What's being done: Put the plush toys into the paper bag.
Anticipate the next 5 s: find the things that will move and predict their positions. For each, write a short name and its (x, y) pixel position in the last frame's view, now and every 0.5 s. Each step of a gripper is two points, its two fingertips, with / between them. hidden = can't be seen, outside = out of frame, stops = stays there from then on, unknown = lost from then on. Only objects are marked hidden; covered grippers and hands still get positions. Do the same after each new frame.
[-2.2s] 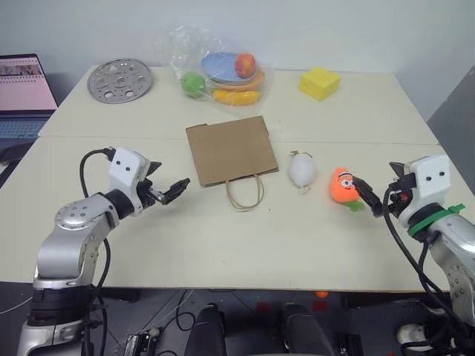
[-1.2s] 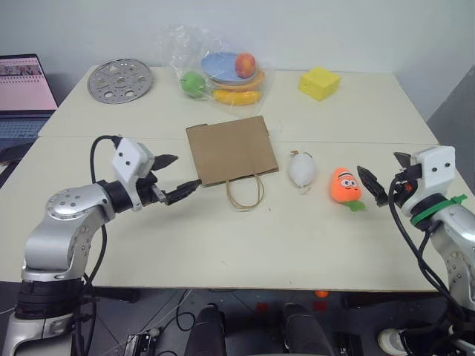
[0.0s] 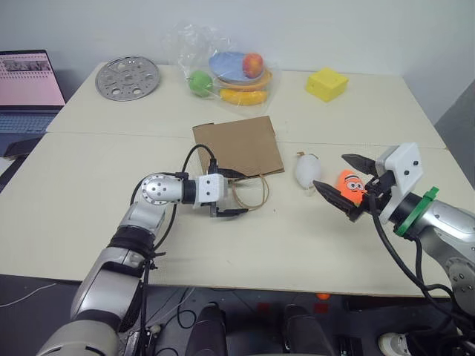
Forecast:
brown paper bag: (233, 151) (233, 151) (235, 149) (234, 148) (230, 149) (229, 147) (231, 147) (233, 144) (235, 140) stops
orange carrot plush toy: (346, 188) (346, 188) (346, 188) (346, 188) (346, 188) (346, 188) (346, 188) hidden hidden (346, 188) (339, 173)
left gripper: (247, 177)/(249, 211) (252, 186)/(254, 195) (248, 164)/(250, 167) (245, 141)/(247, 144) (231, 105)/(233, 109) (210, 62)/(213, 66) (216, 70)/(219, 74) (221, 80)/(224, 83) (224, 85)/(227, 89) (223, 90)/(226, 93) (222, 89)/(225, 93)
right gripper: (312, 181)/(341, 156) (315, 178)/(345, 154) (286, 167)/(301, 156) (255, 161)/(259, 158) (242, 169)/(246, 166) (242, 176)/(246, 174) (242, 175)/(246, 173) (255, 166)/(269, 157) (285, 162)/(313, 147) (333, 183)/(364, 179) (334, 177)/(354, 173)

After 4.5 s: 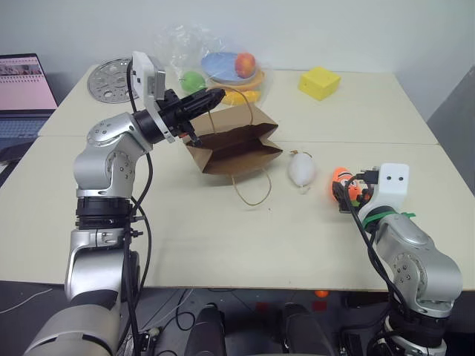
orange carrot plush toy: (346, 188) (339, 173) (332, 158) (284, 148) (245, 150) (220, 146) (222, 148) (227, 153) stops
white plush toy: (302, 170) (302, 170) (302, 170) (302, 170) hidden hidden (302, 170) hidden (302, 170) (304, 165) (277, 167)
left gripper: (223, 90)/(226, 93) (222, 89)/(225, 93) (222, 89)/(224, 93) (224, 86)/(227, 90) (230, 89)/(233, 92) (235, 89)/(238, 93) (235, 88)/(238, 92) (233, 89)/(235, 92) stops
right gripper: (333, 183)/(364, 179) (334, 177)/(354, 173) (334, 170)/(343, 167) (295, 162)/(299, 157) (255, 158)/(258, 154) (228, 152)/(235, 145) (234, 153)/(251, 139) (264, 165)/(290, 151) (287, 179)/(311, 174) (303, 177)/(311, 174) (286, 179)/(290, 174)

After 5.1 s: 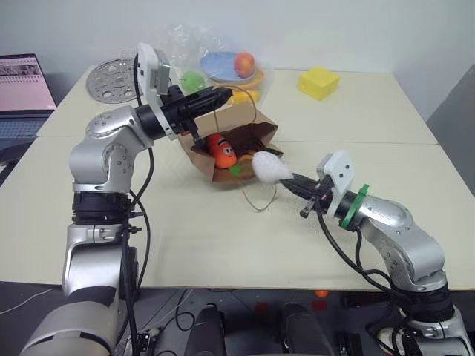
brown paper bag: (231, 142) (231, 142) (231, 142) (232, 142) (231, 143) (231, 144) (231, 143) (232, 143) (237, 155) (242, 166) (245, 168)
white plush toy: (270, 168) (252, 146) (242, 140) (242, 145) (242, 147) (241, 147) (243, 144) (245, 141) hidden hidden hidden
left gripper: (230, 89)/(232, 93) (232, 89)/(234, 93) (234, 90)/(236, 94) (235, 92)/(237, 96) (236, 93)/(238, 97) (234, 95)/(236, 98) (226, 92)/(229, 96) (220, 89)/(222, 93) (228, 94)/(230, 97) (231, 109)/(237, 115) (214, 138)/(227, 155)
right gripper: (281, 179)/(285, 174) (259, 156)/(263, 152) (247, 149)/(253, 143) (249, 153)/(268, 139) (259, 181)/(285, 165) (269, 197)/(284, 187) (273, 167)/(277, 163) (265, 119)/(268, 115) (262, 107)/(266, 104) (260, 122)/(268, 116) (268, 123)/(286, 111)

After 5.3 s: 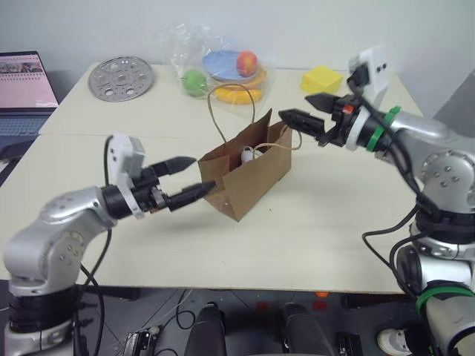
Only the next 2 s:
brown paper bag: (246, 168) (248, 167) (252, 168) (261, 167) (278, 200)
left gripper: (197, 159)/(216, 183) (212, 161)/(239, 186) (221, 162)/(240, 179) (233, 162)/(236, 164) (247, 172)/(249, 176)
right gripper: (278, 113)/(305, 97) (282, 165)/(289, 122) (283, 171)/(289, 122) (298, 136)/(309, 89) (344, 113)/(355, 71)

